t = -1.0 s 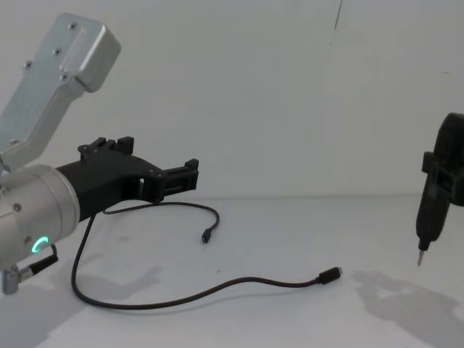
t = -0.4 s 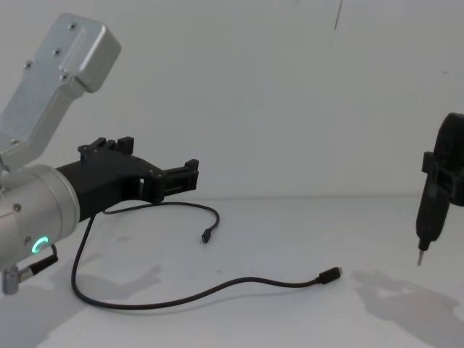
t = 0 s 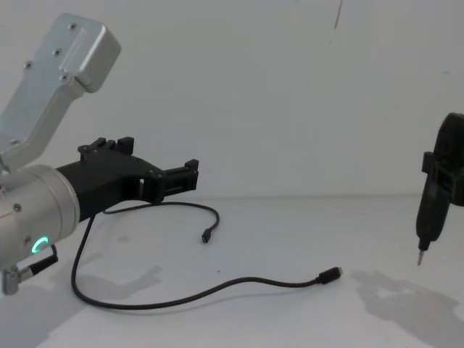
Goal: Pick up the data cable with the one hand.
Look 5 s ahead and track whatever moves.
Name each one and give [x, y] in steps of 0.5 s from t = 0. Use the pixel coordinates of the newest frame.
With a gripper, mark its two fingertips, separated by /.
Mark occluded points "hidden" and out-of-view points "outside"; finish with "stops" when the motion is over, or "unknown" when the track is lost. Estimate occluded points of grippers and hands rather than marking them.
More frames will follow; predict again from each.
robot's left gripper: [134, 138]/[195, 162] [137, 139]/[197, 163] [170, 153]/[226, 181] [190, 187]/[234, 223] [202, 200]/[234, 238] [228, 199]/[254, 237] [233, 220]/[257, 259] [230, 239]/[255, 279] [225, 247]/[250, 288] [224, 251]/[248, 290] [229, 260]/[243, 282]

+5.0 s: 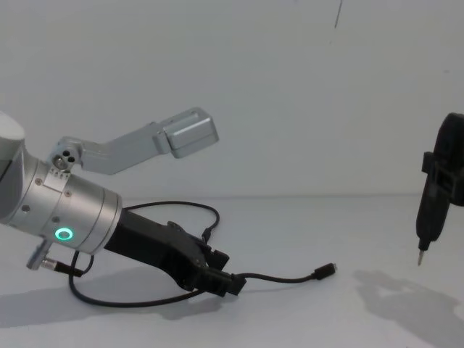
black data cable: [183, 265] [175, 260] [183, 258] [194, 257] stops
black voltage tester pen: [440, 181] [440, 181] [439, 173] [431, 151] [425, 155] [421, 174] [417, 177] [417, 179] [415, 184] [412, 186] [412, 186]
robot's left gripper: [229, 260]/[243, 282] [231, 267]/[234, 272] [238, 264]/[240, 267] [241, 260]/[242, 264] [230, 259]/[230, 263] [225, 258]/[226, 262] stops
robot's right gripper: [429, 160]/[447, 157] [429, 160]/[447, 157] [427, 152]/[445, 149] [420, 128]/[437, 127] [418, 135]/[434, 137] [415, 152]/[430, 158] [413, 153]/[427, 160] [414, 155]/[428, 163] [413, 160]/[426, 168] [410, 161]/[422, 170] [409, 161]/[421, 169]

